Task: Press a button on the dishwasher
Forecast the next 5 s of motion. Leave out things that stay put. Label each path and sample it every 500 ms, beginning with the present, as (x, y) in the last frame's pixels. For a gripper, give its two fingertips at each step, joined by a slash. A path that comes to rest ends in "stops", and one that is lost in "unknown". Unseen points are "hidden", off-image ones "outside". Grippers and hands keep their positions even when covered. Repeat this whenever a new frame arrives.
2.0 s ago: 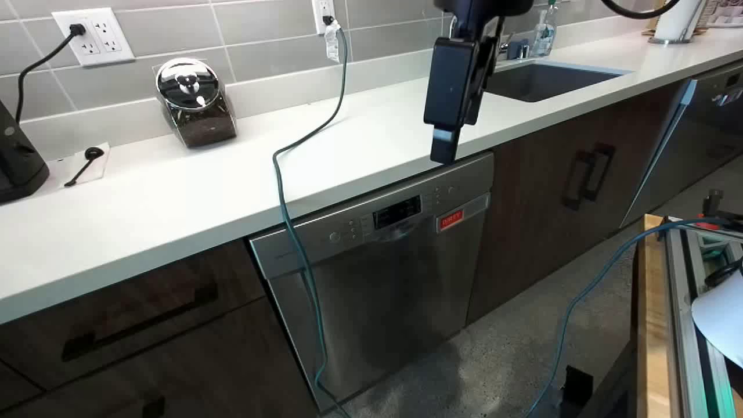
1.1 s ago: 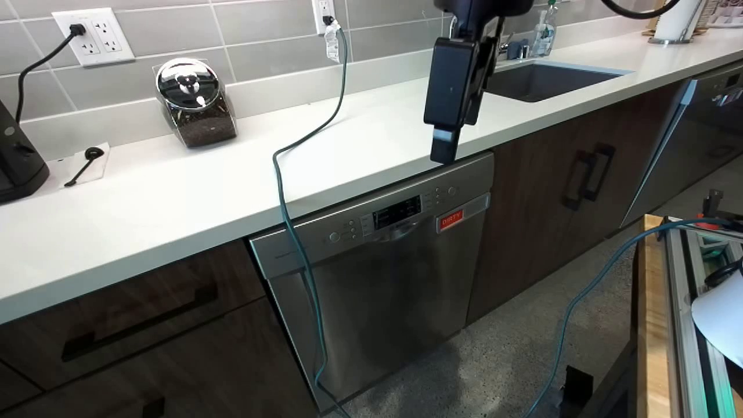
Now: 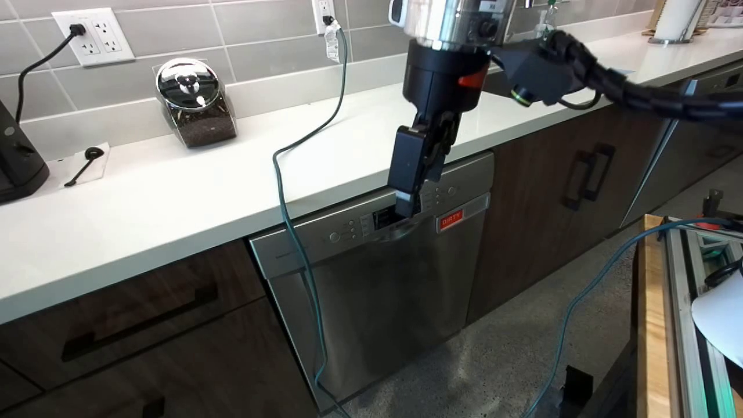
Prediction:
gripper: (430, 179)/(406, 212) (418, 216)/(395, 250) (406, 228)/(379, 257) (393, 226)/(364, 253) (393, 225)/(365, 252) (403, 220)/(375, 244) (405, 228)/(378, 253) (392, 242)/(379, 253) (381, 243)/(380, 244) (376, 240)/(375, 240) (377, 235)/(377, 235)

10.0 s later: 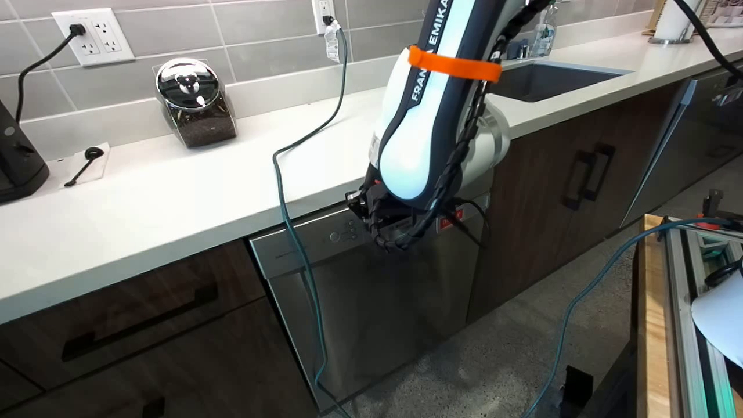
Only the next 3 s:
gripper: (369, 227)/(369, 227) (370, 227)/(370, 227) (385, 224)/(384, 224) (399, 223)/(389, 230) (416, 213)/(390, 233) (415, 202)/(388, 225) (416, 186)/(388, 209)

